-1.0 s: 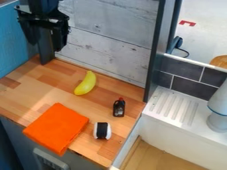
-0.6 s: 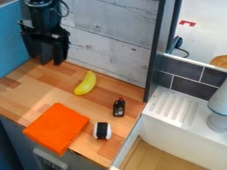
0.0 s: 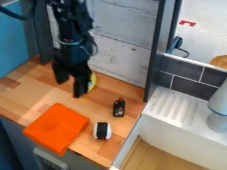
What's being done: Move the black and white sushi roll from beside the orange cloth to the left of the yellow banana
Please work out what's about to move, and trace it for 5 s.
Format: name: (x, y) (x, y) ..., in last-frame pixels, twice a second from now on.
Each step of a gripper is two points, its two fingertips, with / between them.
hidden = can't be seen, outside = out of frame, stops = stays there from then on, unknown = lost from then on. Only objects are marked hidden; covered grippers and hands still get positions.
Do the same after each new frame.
black and white sushi roll: (102, 131) (102, 131) (102, 131) (102, 131) (103, 130) (103, 125) (81, 100) (54, 78) (55, 71) (58, 71) (58, 72)
black robot gripper: (60, 84)/(77, 98) (77, 103)/(90, 121) (85, 113)/(97, 132) (90, 121)/(100, 138) (96, 124)/(103, 138) (96, 121)/(102, 133) (74, 97)/(81, 108) (47, 76)/(56, 85) (49, 70)/(58, 77) (49, 68)/(59, 75) (38, 61)/(53, 69)

